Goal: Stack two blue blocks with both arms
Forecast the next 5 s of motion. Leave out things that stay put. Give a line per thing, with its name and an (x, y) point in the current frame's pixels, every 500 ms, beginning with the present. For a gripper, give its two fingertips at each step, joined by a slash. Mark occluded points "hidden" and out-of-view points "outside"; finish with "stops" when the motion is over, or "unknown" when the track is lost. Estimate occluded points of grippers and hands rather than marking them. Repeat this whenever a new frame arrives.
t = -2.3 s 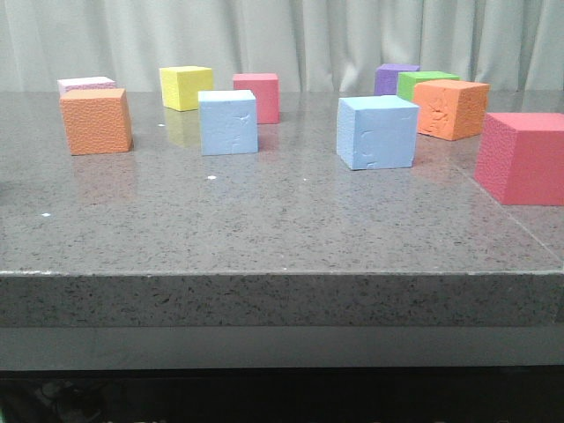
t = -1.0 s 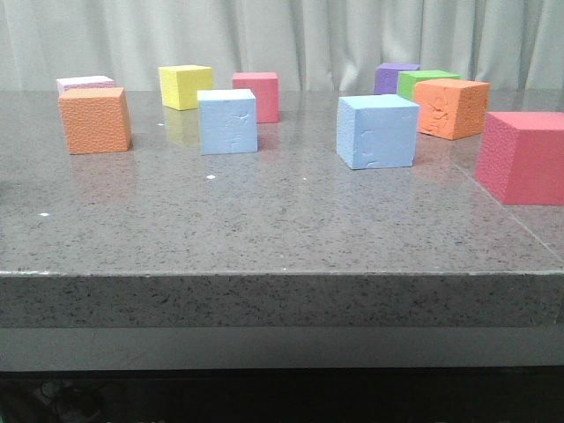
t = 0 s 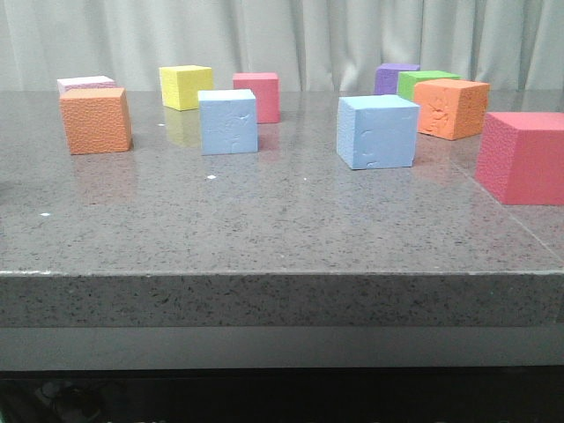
light blue foam block: (377, 131) (377, 131) (377, 131) (377, 131) (377, 131) (379, 130) (379, 121) (352, 116) (322, 116) (301, 121) (303, 124)
robot's right gripper: outside outside outside outside (367, 41)/(427, 50) (339, 107)/(395, 113) (344, 117)/(390, 121) (320, 96)/(368, 102) (277, 103)/(328, 106) (268, 111)/(317, 113) (272, 115)/(323, 116)

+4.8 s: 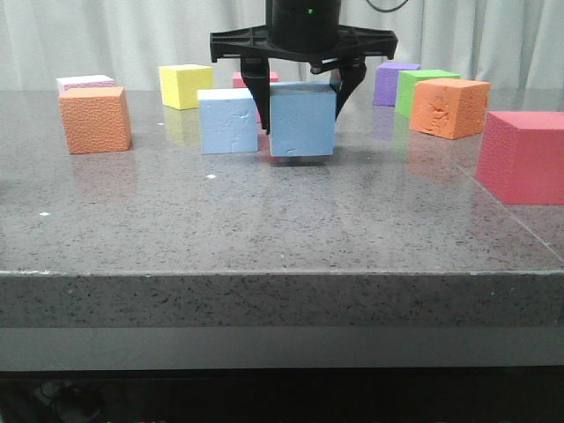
light blue foam block: (302, 119) (304, 132) stops
robot's left gripper: outside outside outside outside outside outside outside outside (156, 5)/(218, 2) (194, 61)/(257, 64) (183, 87)/(243, 86)
robot's right gripper: (271, 114)/(320, 115) (272, 117)/(324, 117) (274, 108)/(327, 109) outside/(349, 0) outside outside outside outside stops

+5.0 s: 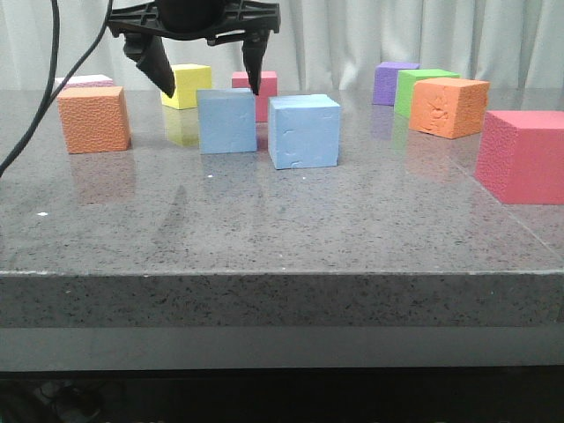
light blue foam block: (227, 122) (227, 122) (223, 122) (220, 106) (217, 87) (226, 70) (295, 50) (303, 70) (301, 71) (299, 71) (295, 70)
robot's left gripper: (183, 87)/(243, 86) (185, 93)/(245, 93) (192, 106)/(242, 107) (199, 107)/(238, 108) (191, 64)/(232, 63) (193, 58)/(235, 57) (270, 28)/(317, 28) (273, 51)/(319, 51) (272, 52)/(318, 53) (266, 52)/(313, 54) (266, 51)/(314, 53)

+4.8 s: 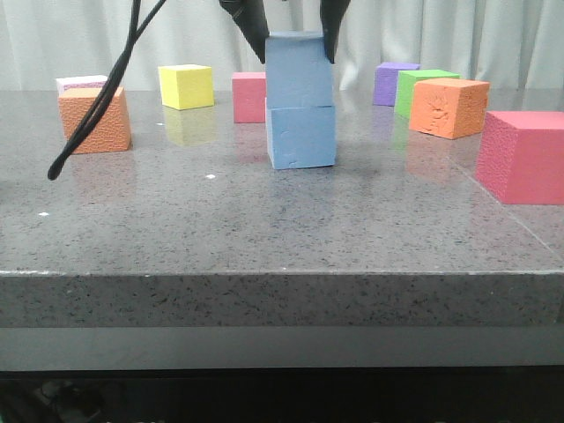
robot's left gripper: (267, 52)/(314, 54) (255, 55)/(326, 59) (250, 8)/(326, 11) outside outside outside outside outside outside outside outside

